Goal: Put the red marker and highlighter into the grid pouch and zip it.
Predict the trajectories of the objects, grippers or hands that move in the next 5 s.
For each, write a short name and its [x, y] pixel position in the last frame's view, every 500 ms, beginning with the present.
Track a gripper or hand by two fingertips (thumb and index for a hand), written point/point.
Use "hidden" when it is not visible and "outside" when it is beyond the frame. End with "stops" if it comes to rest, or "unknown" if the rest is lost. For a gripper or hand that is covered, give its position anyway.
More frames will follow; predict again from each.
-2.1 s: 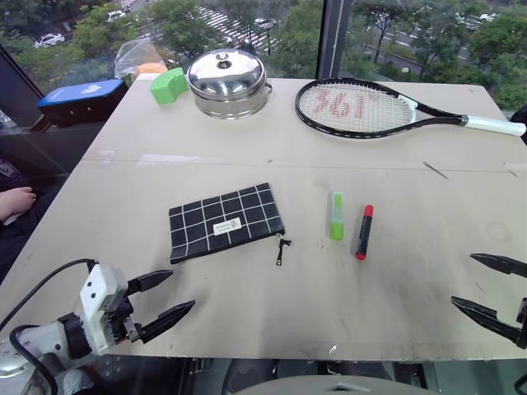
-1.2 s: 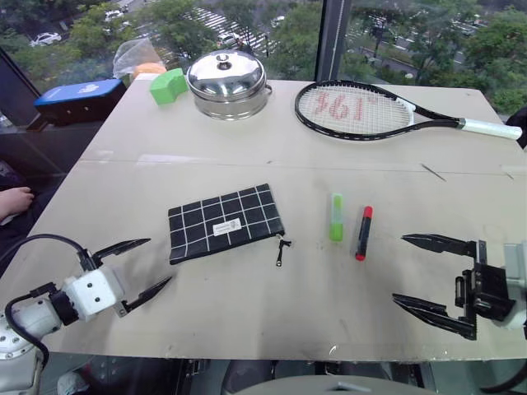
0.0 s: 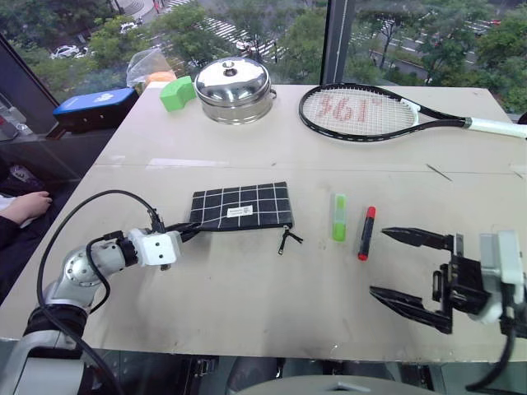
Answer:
black grid pouch: [241, 207] [282, 193] [287, 193] [287, 193] [287, 190] [287, 188] [282, 189] [283, 193] [282, 195] [282, 205] [288, 205]
left gripper: [202, 224]/[201, 230] [244, 214]/[245, 218] [253, 216]/[254, 219] [253, 217]/[254, 221] [255, 215]/[255, 219] [257, 211]/[258, 216] [260, 207]/[261, 211] [258, 221]/[259, 225] [259, 223]/[259, 227] [263, 241]/[263, 245] [271, 242]/[272, 246]
right gripper: [381, 230]/[369, 288] [342, 212]/[314, 227] [336, 200]/[308, 205] [328, 197]/[324, 200] [320, 196]/[317, 199] [310, 197]/[306, 200] [299, 203]/[295, 205] [310, 200]/[307, 202] [301, 207]/[298, 211] [318, 207]/[315, 211] [320, 208]/[317, 211]
person's hand: [48, 193]/[52, 200] [25, 199]/[29, 207] [21, 202]/[25, 209] stops

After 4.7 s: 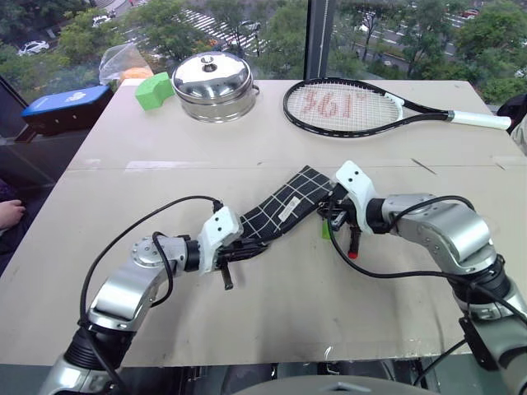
black grid pouch: [286, 206] [290, 205] [297, 202] [305, 199] [315, 193] [318, 195] [311, 197] [306, 195] [307, 191] [306, 192] [300, 196]
left gripper: [267, 243]/[268, 247] [273, 241]/[274, 245] [279, 237]/[280, 242] [284, 233]/[285, 237] [287, 225]/[288, 230] [288, 218]/[289, 222] [285, 215]/[286, 219] [282, 214]/[283, 219] [280, 214]/[281, 219] stops
right gripper: [320, 207]/[317, 210] [319, 209]/[316, 212] [316, 213]/[313, 216] [311, 217]/[308, 220] [307, 222]/[304, 225] [312, 223]/[309, 226] [294, 214]/[291, 217] [284, 212]/[281, 216] [311, 210]/[308, 214] [323, 196]/[319, 201] [298, 196]/[295, 199]

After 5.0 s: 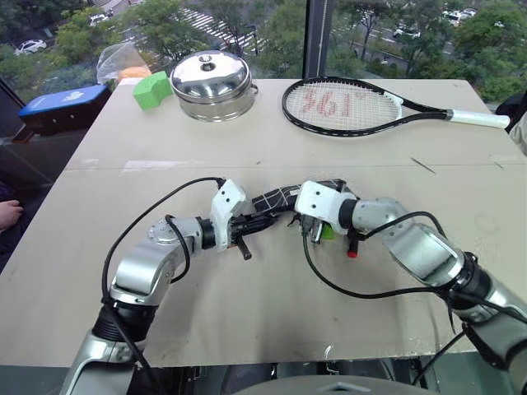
black grid pouch: [300, 196] [294, 191] [290, 189] [289, 188] [289, 188] [288, 186] [291, 187] [295, 190] [292, 188] [285, 185] [278, 183]
red-capped marker: [355, 231] [355, 231] [355, 231] [355, 231] [361, 230] [361, 230] [380, 229] [343, 191] hidden hidden [277, 186]
green highlighter: [328, 216] [328, 216] [328, 216] [328, 216] [328, 216] [328, 216] [328, 216] [328, 216] [328, 216] [336, 216] [343, 216]
left gripper: [277, 215]/[278, 219] [277, 213]/[278, 217] [267, 210]/[267, 214] [262, 209]/[263, 213] [262, 207]/[263, 211] [263, 207]/[264, 211] [265, 208]/[266, 212] [273, 210]/[274, 214] [275, 211]/[276, 215] [262, 206]/[263, 210] [249, 201]/[250, 205]
right gripper: [298, 196]/[295, 199] [310, 176]/[290, 206] [341, 185]/[316, 213] [363, 206]/[338, 224] [369, 228]/[353, 233] [364, 230]/[357, 233] [380, 225]/[375, 230] [338, 187]/[336, 193] [305, 174]/[301, 198] [326, 195]/[321, 210] [347, 216]/[341, 221]

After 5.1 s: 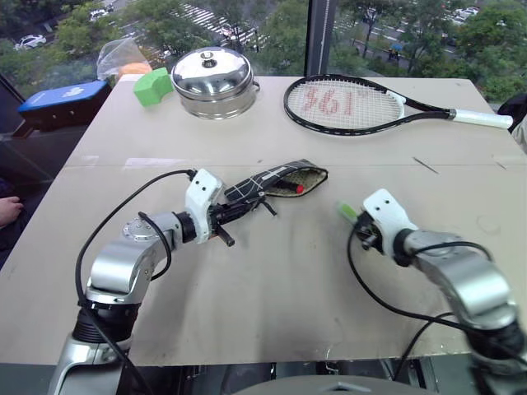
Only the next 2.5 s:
black grid pouch: [278, 181] [283, 182] [289, 182] [296, 183] stops
red-capped marker: [277, 184] [283, 185] [290, 186] [296, 186] hidden hidden
green highlighter: [357, 221] [339, 207] [321, 192] [309, 179] hidden hidden
left gripper: [250, 203]/[252, 207] [259, 204]/[260, 209] [267, 206]/[268, 210] [274, 205]/[275, 209] stops
right gripper: [361, 221]/[356, 226] [356, 210]/[347, 225] [350, 199]/[338, 223] [328, 207]/[311, 236] [305, 202]/[295, 218] [282, 197]/[279, 201]

